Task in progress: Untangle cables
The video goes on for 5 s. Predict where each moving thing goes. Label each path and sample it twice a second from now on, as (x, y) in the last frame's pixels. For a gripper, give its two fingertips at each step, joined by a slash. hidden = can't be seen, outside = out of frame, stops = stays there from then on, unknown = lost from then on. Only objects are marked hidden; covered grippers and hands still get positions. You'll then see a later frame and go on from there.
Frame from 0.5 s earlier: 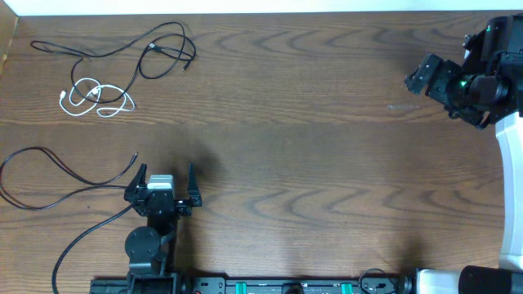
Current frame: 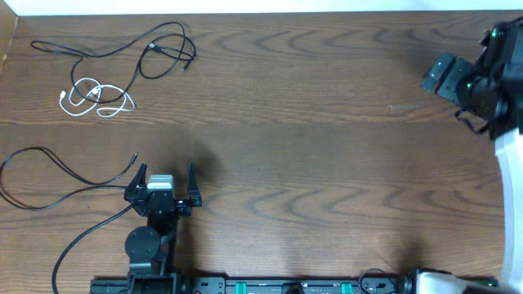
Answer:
right gripper: (428, 77)/(485, 32) (418, 105)/(472, 80) (407, 133)/(460, 128) (402, 149)/(454, 152) (396, 156)/(445, 159) (390, 159)/(440, 160) stops

